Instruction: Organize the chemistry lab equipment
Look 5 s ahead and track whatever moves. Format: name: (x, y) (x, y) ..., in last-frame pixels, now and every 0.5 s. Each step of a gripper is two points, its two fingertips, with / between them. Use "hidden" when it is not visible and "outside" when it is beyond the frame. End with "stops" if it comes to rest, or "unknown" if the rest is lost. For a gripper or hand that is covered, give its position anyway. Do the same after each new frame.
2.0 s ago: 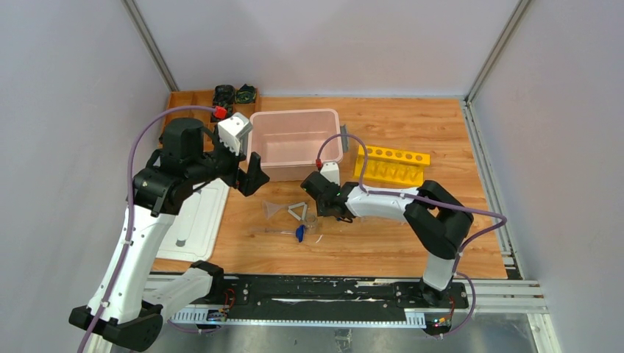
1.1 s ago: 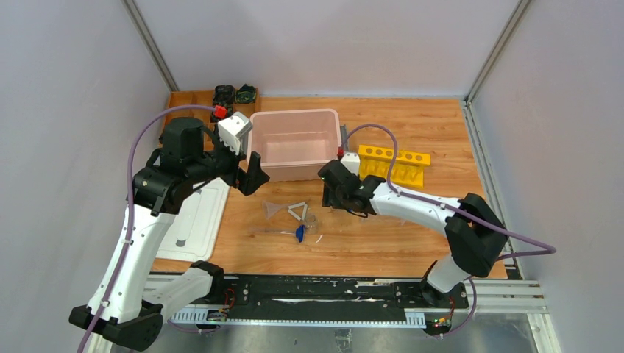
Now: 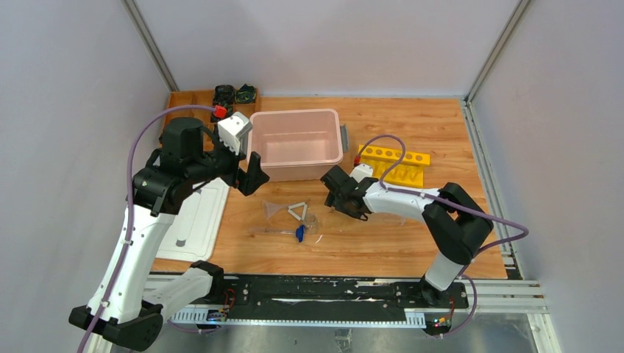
blue-capped test tube: hidden hidden hidden hidden hidden (311, 167) (283, 162) hidden hidden hidden hidden
robot's left gripper: (246, 157)/(269, 176) (245, 156)/(268, 176) (245, 156)/(268, 176) (245, 155)/(268, 176) (245, 155)/(268, 176) (255, 158)/(277, 175) (272, 167)/(284, 176) (277, 168)/(284, 173) (279, 173)/(280, 174) (277, 179)/(278, 180) (268, 172)/(283, 190)
robot's right gripper: (333, 202)/(350, 210) (332, 194)/(348, 202) (337, 193)/(344, 196) (343, 199)/(346, 199) (343, 205)/(345, 205) (331, 176)/(332, 176) (281, 157)/(283, 157) (273, 158)/(275, 157) (274, 157)/(286, 156) (268, 166)/(279, 163) (279, 167)/(280, 167)

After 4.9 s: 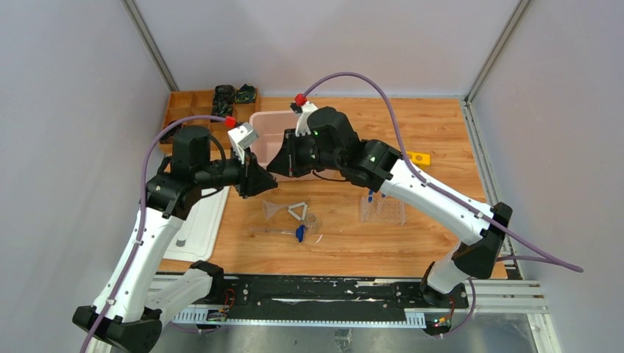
clear plastic funnel: (274, 209) (274, 209) (274, 209) (274, 209) (274, 209) (274, 209) (274, 209) (274, 209) hidden (279, 199) (292, 161)
robot's left gripper: (275, 179)/(278, 183) (258, 165)/(278, 185) (255, 164)/(276, 183) (255, 164)/(276, 183) (254, 165)/(275, 184) (254, 164)/(275, 183) (246, 163)/(269, 181) (212, 166)/(238, 177) (210, 167)/(236, 177) (213, 170)/(238, 181) (217, 173)/(240, 186)
robot's right gripper: (272, 166)/(272, 166) (378, 169)/(380, 169) (402, 194)/(404, 195) (397, 195)/(399, 195) (395, 198)/(396, 198) (390, 193)/(403, 194) (329, 183)/(343, 180) (256, 207)/(271, 197) (271, 206)/(274, 204) (284, 202)/(284, 202) (311, 153)/(311, 153)

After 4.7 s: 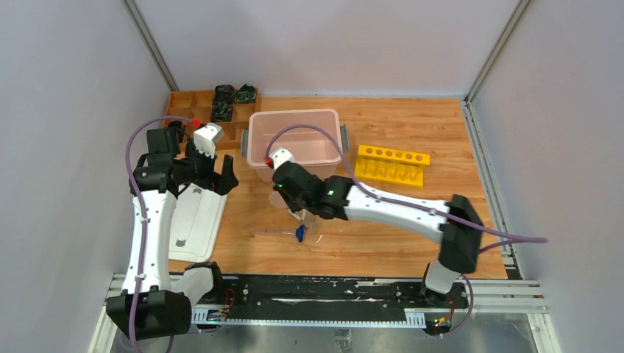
clear plastic funnel: (279, 199) (299, 143) hidden hidden hidden hidden hidden hidden hidden hidden hidden
white clay triangle: (298, 211) (298, 211) (298, 211) (298, 211) (298, 211) (298, 211) (298, 211) hidden (274, 147) hidden hidden
robot's left gripper: (214, 170)/(238, 181) (218, 175)/(241, 188) (221, 176)/(242, 192) (222, 177)/(243, 193) (222, 178)/(244, 194) (220, 177)/(242, 194) (220, 177)/(241, 194) (219, 177)/(241, 194) (219, 177)/(241, 195) (221, 178)/(241, 197) (239, 194)/(252, 219)
robot's right gripper: (289, 196)/(289, 196) (314, 134)/(314, 134) (310, 137)/(310, 137) (312, 140)/(319, 137) (289, 171)/(296, 166) (288, 212)/(293, 208) (291, 218)/(295, 214) (293, 216)/(293, 216) (279, 177)/(279, 177) (302, 137)/(302, 137) (307, 156)/(308, 156)

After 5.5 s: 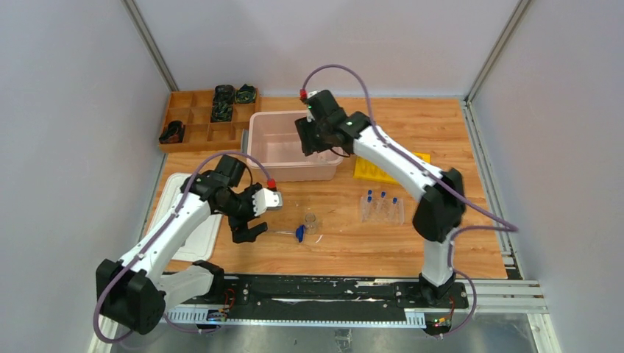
graduated cylinder with blue base: (279, 232) (279, 232) (279, 232) (277, 226) (277, 199) (286, 157) (293, 145) hidden hidden (289, 162) (289, 162)
robot's left gripper: (252, 213)/(255, 240) (266, 214)/(266, 238) (273, 219)/(273, 236) (274, 223)/(274, 227) (270, 202)/(270, 208) (281, 140)/(282, 146) (287, 149)/(287, 154) (287, 158)/(288, 167) (287, 138)/(292, 159) (250, 117)/(267, 144) (218, 159)/(239, 182)
robot's right gripper: (305, 150)/(320, 144) (343, 180)/(356, 176) (353, 183)/(363, 181) (360, 182)/(366, 181) (362, 182)/(367, 181) (367, 186)/(373, 185) (366, 189)/(374, 188) (353, 197)/(363, 195) (328, 212)/(338, 208) (309, 214)/(319, 210) (310, 216)/(314, 214)

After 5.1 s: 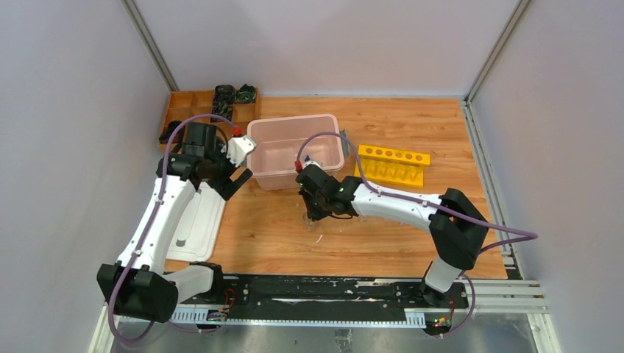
white bin lid: (187, 217) (187, 217) (187, 217) (187, 217) (185, 215) (200, 197) (206, 210) (219, 227) (228, 232) (227, 232) (229, 226)
small clear glass flask: (309, 221) (313, 159) (301, 155) (283, 159) (279, 154) stops
robot's left gripper: (215, 168)/(236, 190) (203, 192)/(224, 210) (207, 206)/(225, 222) (210, 210)/(222, 222) (217, 216)/(219, 218) (215, 213)/(215, 214) (212, 224)/(212, 224) (215, 229)/(215, 229) (216, 225)/(217, 228) (208, 208)/(218, 227) (207, 192)/(223, 219)
robot's right gripper: (311, 215)/(311, 215) (318, 153)/(318, 153) (302, 146)/(302, 146) (285, 151)/(285, 151) (281, 146)/(296, 145) (290, 133)/(307, 129) (283, 188)/(289, 167) (271, 230)/(261, 201) (276, 265)/(268, 247) (271, 264)/(268, 258) (265, 260)/(265, 258)

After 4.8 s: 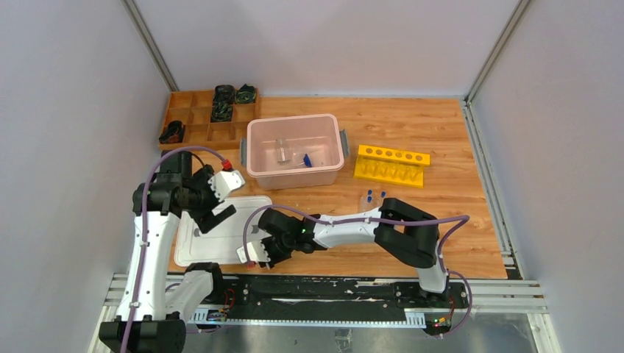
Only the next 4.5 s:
white bin lid: (225, 231) (237, 216) (239, 207) (241, 201) (245, 199) (248, 187) (249, 169) (259, 145) (273, 133) (287, 121)
robot's left gripper: (205, 194)/(220, 221) (217, 191)/(228, 221) (230, 200)/(229, 232) (237, 194)/(229, 218) (236, 203)/(234, 207) (237, 191)/(236, 195) (241, 170)/(236, 200) (212, 109)/(232, 143) (206, 107)/(236, 130) (224, 108)/(250, 126)
robot's right gripper: (267, 261)/(266, 258) (269, 248)/(269, 247) (265, 226)/(265, 225) (265, 229)/(265, 229) (268, 233)/(264, 209) (279, 223)/(281, 195) (278, 199)/(278, 197) (297, 149)/(298, 148) (312, 119)/(312, 119) (321, 115)/(322, 116)

